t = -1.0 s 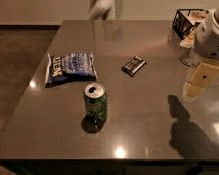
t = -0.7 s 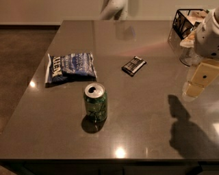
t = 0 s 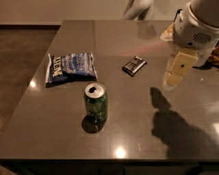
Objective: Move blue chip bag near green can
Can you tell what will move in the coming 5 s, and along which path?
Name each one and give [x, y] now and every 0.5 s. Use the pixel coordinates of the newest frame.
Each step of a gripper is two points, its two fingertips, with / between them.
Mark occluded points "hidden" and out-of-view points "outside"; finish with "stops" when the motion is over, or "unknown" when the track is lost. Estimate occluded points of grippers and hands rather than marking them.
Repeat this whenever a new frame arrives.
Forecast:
blue chip bag: [70, 68] [70, 68] [70, 68] [70, 68] [70, 68] [71, 67] [72, 67] [75, 68] [84, 71] [85, 80] [85, 89]
robot gripper: [168, 88]/[162, 38] [138, 80]/[134, 35] [110, 75]/[109, 36] [95, 76]/[94, 40] [85, 79]/[84, 44] [84, 78]/[84, 52] [84, 76]/[84, 60] [87, 75]/[86, 65] [95, 72]/[93, 67] [98, 78]/[95, 71] [98, 85]/[94, 77]

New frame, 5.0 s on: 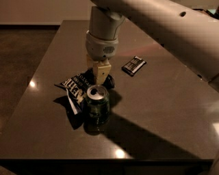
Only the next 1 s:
robot gripper: [98, 85]/[94, 77] [97, 86]/[90, 72] [101, 91]/[82, 60]

